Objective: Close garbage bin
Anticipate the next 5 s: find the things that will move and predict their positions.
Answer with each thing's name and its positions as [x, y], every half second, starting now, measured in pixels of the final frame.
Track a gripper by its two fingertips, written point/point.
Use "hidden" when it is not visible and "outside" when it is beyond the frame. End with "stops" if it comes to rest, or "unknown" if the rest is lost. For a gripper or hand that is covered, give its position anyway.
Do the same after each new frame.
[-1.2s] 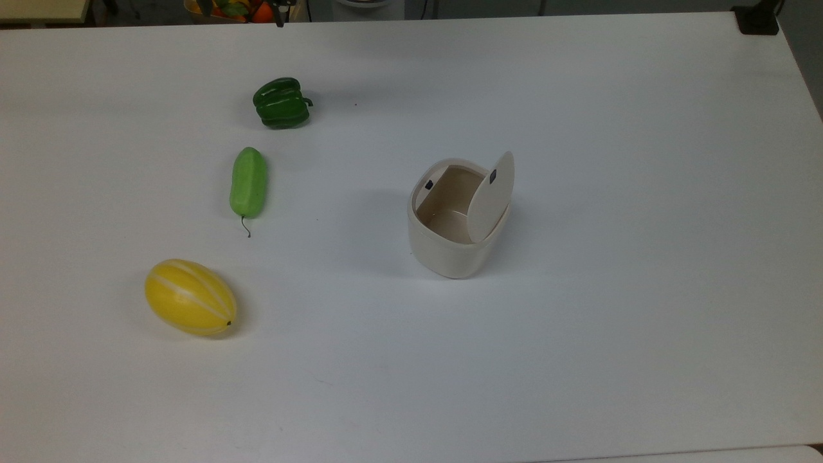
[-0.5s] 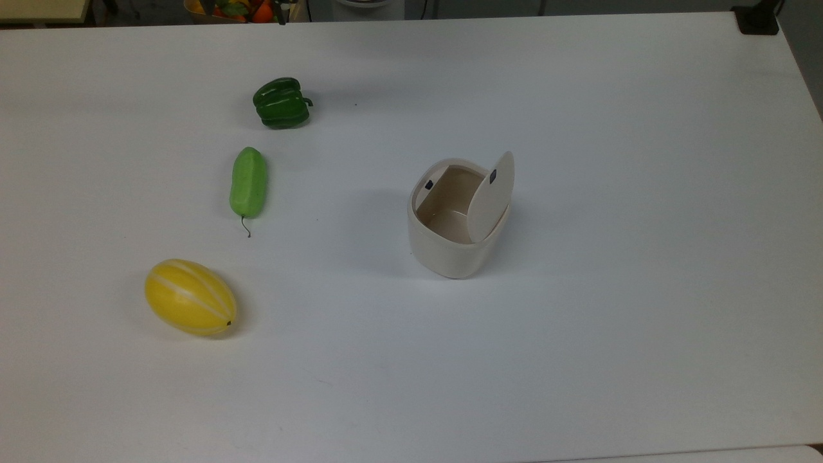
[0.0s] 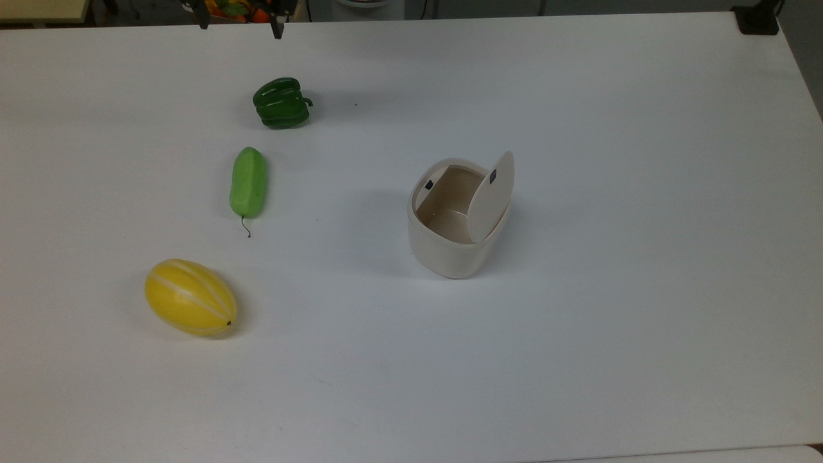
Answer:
white garbage bin lid: [490, 199] [490, 199] [490, 199] [490, 199] [490, 199] [490, 199] [479, 195] [467, 197] [460, 200] stops
gripper: [213, 26]/[279, 36] [284, 60]/[303, 61] [364, 108]/[364, 108] [444, 137]/[445, 137] [503, 165]/[503, 165] [512, 177]/[513, 176] [488, 177]/[489, 176] [439, 179]/[439, 178] [438, 183]/[438, 183] [437, 185]/[437, 184] [431, 176]/[432, 175]

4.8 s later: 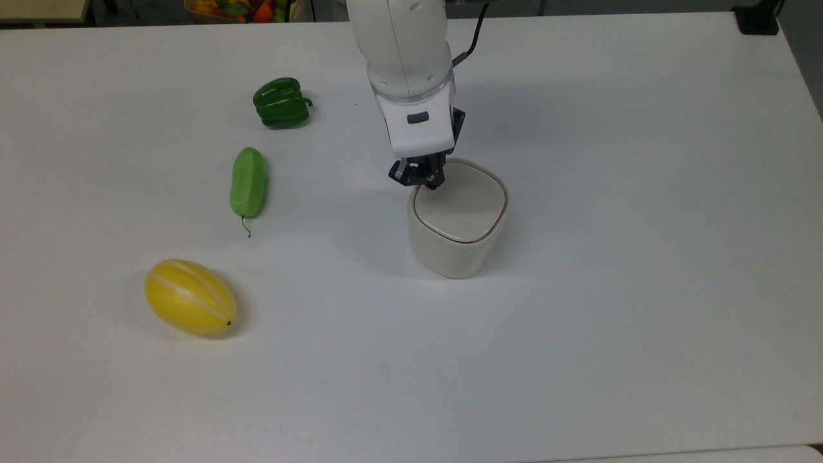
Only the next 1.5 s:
gripper: [437, 183]/[438, 183] [360, 142]/[369, 137] [245, 70]/[300, 63] [211, 6]/[275, 13]

